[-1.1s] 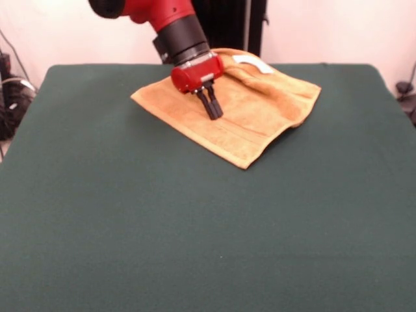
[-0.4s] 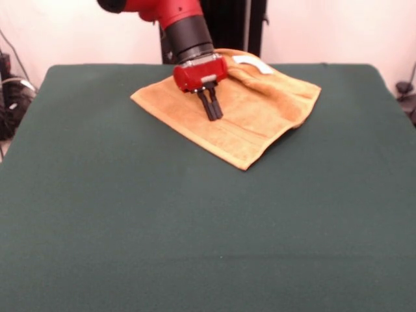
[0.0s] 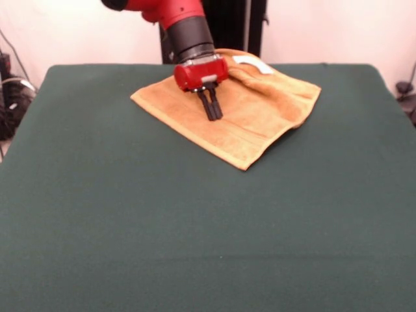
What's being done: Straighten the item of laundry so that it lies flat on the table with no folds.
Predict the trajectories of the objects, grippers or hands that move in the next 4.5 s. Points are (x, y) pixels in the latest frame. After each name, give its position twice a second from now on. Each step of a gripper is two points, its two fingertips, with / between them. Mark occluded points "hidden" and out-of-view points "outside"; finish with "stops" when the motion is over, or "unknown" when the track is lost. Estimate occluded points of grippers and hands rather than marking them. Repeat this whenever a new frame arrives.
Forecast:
orange towel: (231, 105) (231, 105) (231, 105) (226, 115) (212, 138) (198, 161) stops
gripper: (217, 117)/(217, 117) (217, 117)/(217, 117) (216, 117)/(216, 117) (206, 130)/(206, 130) (176, 163)/(176, 163) (159, 181)/(159, 181) (166, 170)/(166, 170) (180, 94)/(180, 94) (163, 61)/(163, 61) (161, 65)/(161, 65)

